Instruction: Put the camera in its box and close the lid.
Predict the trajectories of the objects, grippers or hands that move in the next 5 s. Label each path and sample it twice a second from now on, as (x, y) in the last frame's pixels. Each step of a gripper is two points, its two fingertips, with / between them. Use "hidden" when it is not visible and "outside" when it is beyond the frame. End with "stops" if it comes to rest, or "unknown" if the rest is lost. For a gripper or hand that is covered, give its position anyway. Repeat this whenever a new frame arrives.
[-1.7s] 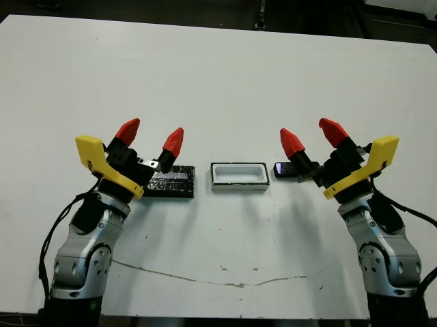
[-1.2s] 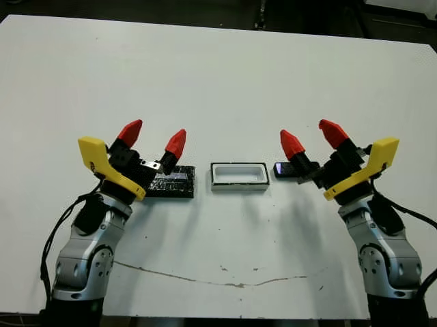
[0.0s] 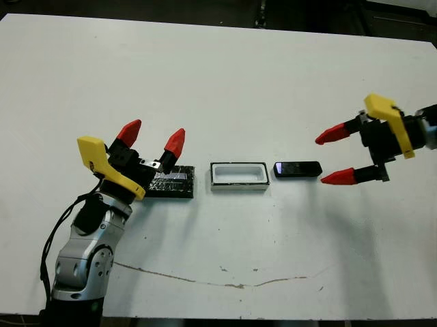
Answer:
small black camera: (298, 170) (298, 170) (298, 170) (298, 170) (298, 170) (298, 171) (297, 162) (293, 145) (276, 143) (248, 151) (237, 159)
right gripper: (321, 181)/(315, 142) (314, 184)/(309, 146) (307, 187)/(303, 151) (301, 191)/(298, 157) (298, 189)/(297, 161) (298, 183)/(299, 163) (296, 171)/(298, 155) (292, 155)/(296, 139) (275, 154)/(278, 138) (249, 162)/(250, 145) (238, 170)/(239, 153)

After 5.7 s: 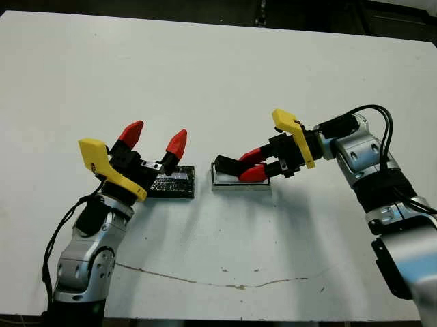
left gripper: (142, 121)/(186, 129) (143, 121)/(186, 130) (143, 121)/(186, 130) (143, 121)/(186, 130) (143, 121)/(186, 131) (143, 121)/(186, 130) (127, 99)/(171, 122) (140, 64)/(160, 121) (152, 92)/(161, 146) (164, 124)/(163, 174) (175, 157)/(165, 201)
right gripper: (238, 178)/(238, 162) (243, 180)/(243, 163) (246, 181)/(245, 163) (251, 187)/(248, 162) (257, 191)/(250, 153) (270, 162)/(273, 118) (313, 159)/(339, 142) (336, 147)/(349, 142) (339, 145)/(349, 141) stops

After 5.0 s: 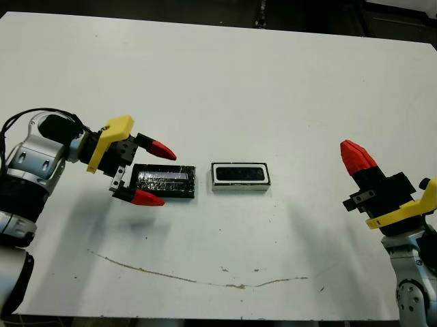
glossy black box lid: (162, 181) (162, 181) (162, 181) (162, 181) (165, 175) (174, 160) (191, 158) (209, 162) (217, 164) (222, 165) (226, 167)
left gripper: (176, 159)/(165, 203) (175, 159)/(165, 202) (174, 161)/(166, 200) (172, 164)/(170, 196) (172, 159)/(175, 186) (173, 144)/(185, 168) (191, 142)/(201, 167) (211, 146)/(218, 173) (220, 147)/(227, 175) (225, 149)/(231, 177) (228, 151)/(235, 180)
right gripper: (341, 143)/(346, 140) (342, 143)/(347, 140) (342, 143)/(347, 140) (341, 144)/(346, 141) (340, 144)/(345, 141) (339, 143)/(344, 140) (337, 144)/(341, 141) (334, 146)/(339, 142) stops

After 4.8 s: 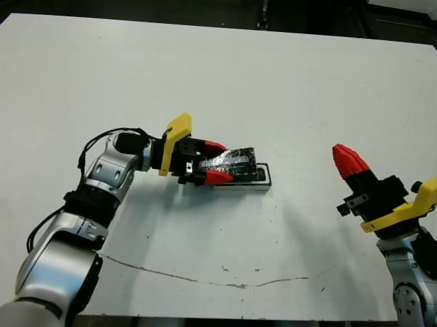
glossy black box lid: (225, 166) (228, 169) (230, 171) (238, 172) (245, 173) (251, 174) (252, 175) (249, 175) (242, 174) stops
left gripper: (227, 150)/(234, 178) (230, 153)/(237, 182) (233, 157)/(240, 185) (240, 158)/(247, 186) (247, 159)/(255, 187) (252, 159)/(261, 191) (254, 159)/(262, 196) (244, 156)/(253, 195) (219, 149)/(230, 191) (181, 137)/(198, 178) (191, 115)/(216, 140)

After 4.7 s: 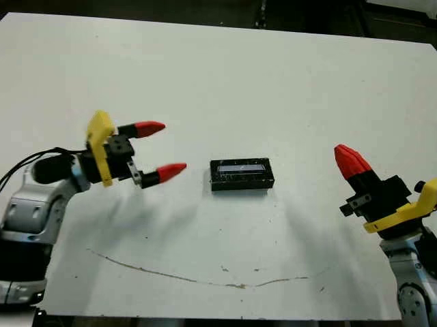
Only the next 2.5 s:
left gripper: (165, 126)/(186, 165) (209, 108)/(235, 124) (249, 148)/(260, 153) (261, 159)/(266, 161) (257, 162)/(261, 164) (175, 121)/(180, 123)
right gripper: (335, 147)/(339, 144) (336, 146)/(341, 143) (345, 144)/(350, 142) (345, 144)/(350, 142) (343, 146)/(349, 143) (337, 146)/(342, 144)

